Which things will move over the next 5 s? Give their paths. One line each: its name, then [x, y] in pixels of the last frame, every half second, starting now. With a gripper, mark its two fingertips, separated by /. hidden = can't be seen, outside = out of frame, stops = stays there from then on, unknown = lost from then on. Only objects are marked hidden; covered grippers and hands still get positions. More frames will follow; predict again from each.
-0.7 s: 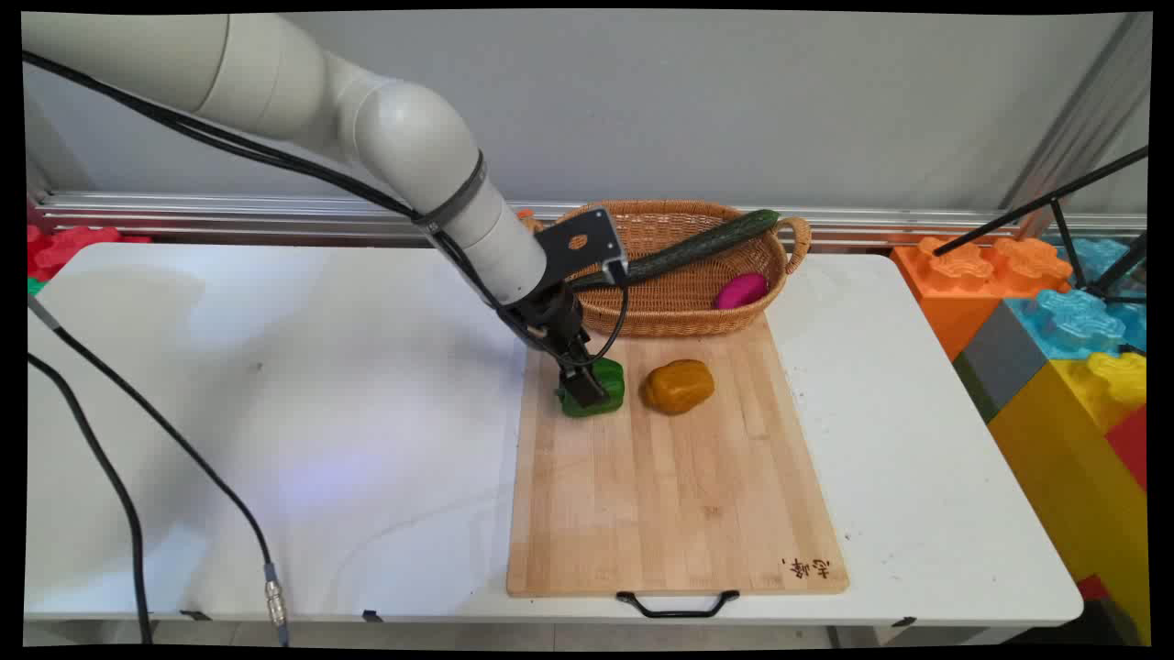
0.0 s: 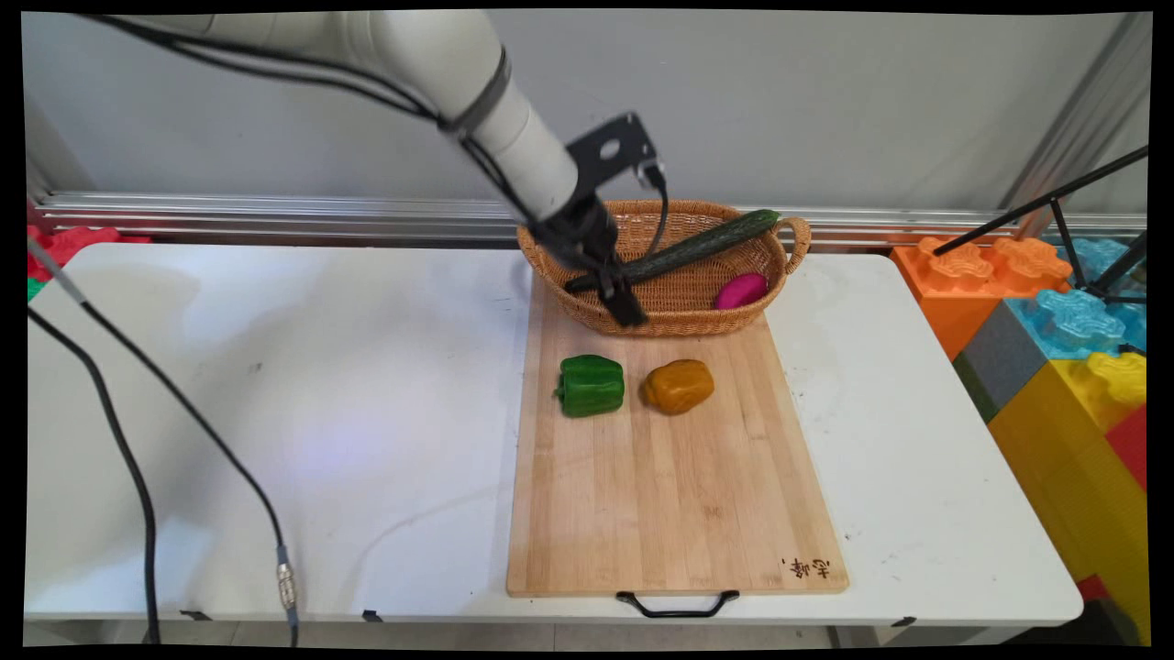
green cucumber: [675, 255] [675, 255] [675, 255] [675, 255] [675, 255] [686, 230] [697, 205] [705, 205] [696, 306] [684, 402] [668, 456]
robot gripper: [635, 325]/[633, 290] [648, 279]/[644, 250] [660, 254]/[654, 229] [667, 262]/[661, 239] [675, 269]/[668, 249] [687, 245]/[679, 224] [699, 220]/[691, 200] [706, 221]/[699, 200] [695, 324]/[690, 301] [680, 422]/[677, 396] [664, 478]/[661, 451]

